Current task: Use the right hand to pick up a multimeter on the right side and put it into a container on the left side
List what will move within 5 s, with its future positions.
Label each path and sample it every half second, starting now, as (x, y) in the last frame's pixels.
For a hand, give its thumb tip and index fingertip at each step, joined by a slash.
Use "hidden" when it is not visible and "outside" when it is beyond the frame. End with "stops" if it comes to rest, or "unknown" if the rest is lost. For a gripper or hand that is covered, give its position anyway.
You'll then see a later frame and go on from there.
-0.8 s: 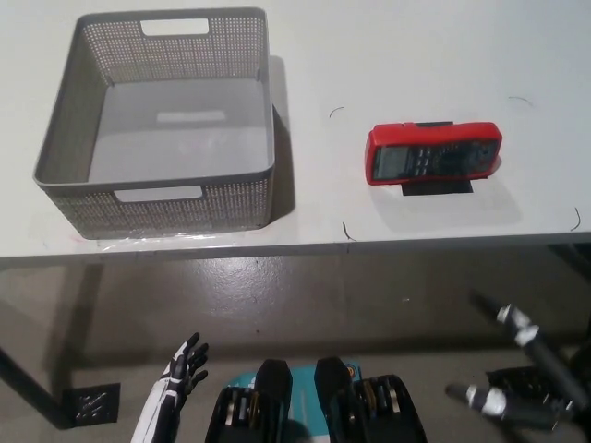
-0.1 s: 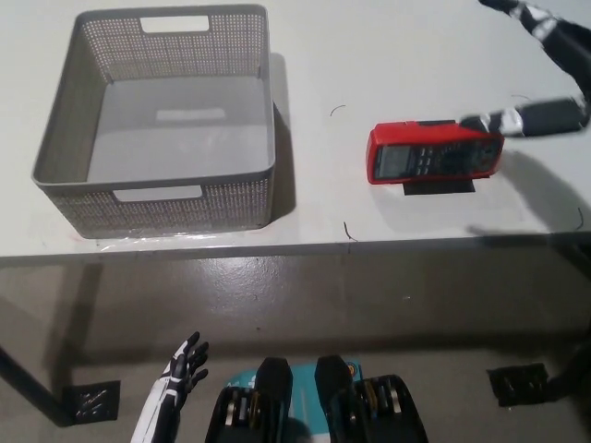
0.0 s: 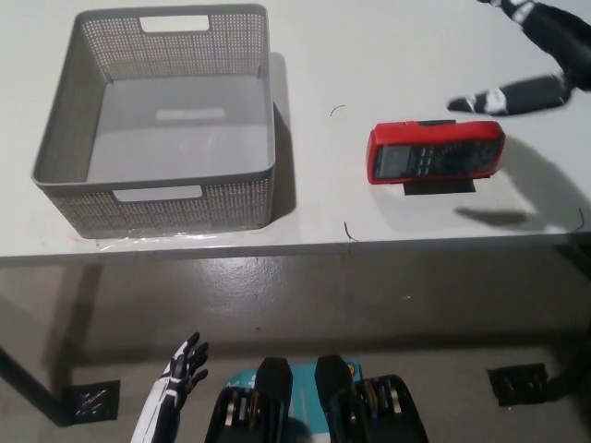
red multimeter: (436, 151) (436, 151) (436, 151) (436, 151) (436, 151) (436, 151) (435, 151) (435, 142) (443, 127) (452, 123) (413, 92)
left robot hand: (182, 355)/(198, 333) (181, 354)/(198, 331) (184, 350)/(201, 326) (185, 348)/(202, 323) (185, 345)/(203, 320) (187, 338)/(205, 313) (193, 332)/(211, 307) (199, 326)/(216, 301) (199, 320)/(216, 295) (199, 323)/(217, 299) (198, 326)/(215, 302)
right robot hand: (448, 106)/(475, 0) (408, 105)/(416, 26) (431, 121)/(439, 50) (436, 131)/(443, 61) (441, 143)/(447, 73) (436, 167)/(443, 97) (426, 181)/(432, 118) (427, 163)/(438, 108) (434, 142)/(455, 102) (448, 126)/(474, 113) (417, 88)/(425, 87)

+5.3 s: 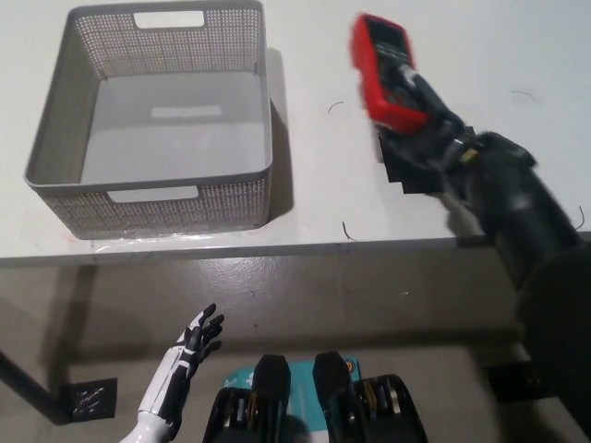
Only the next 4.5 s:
red multimeter: (390, 74) (248, 20) (151, 39) (159, 135) (133, 149) (127, 152) stops
left robot hand: (197, 329)/(214, 305) (196, 333)/(214, 309) (205, 334)/(223, 310) (213, 332)/(231, 307) (219, 335)/(235, 310) (217, 340)/(234, 315) (216, 348)/(233, 325) (215, 350)/(232, 328) (211, 351)/(229, 329) (209, 349)/(226, 328)
right robot hand: (398, 66)/(396, 71) (256, 1)/(251, 15) (154, 21)/(174, 32) (154, 74)/(182, 51) (148, 62)/(183, 38) (239, 13)/(259, 1) (390, 101)/(379, 38) (451, 272)/(483, 207) (416, 389)/(440, 322) (383, 428)/(403, 359)

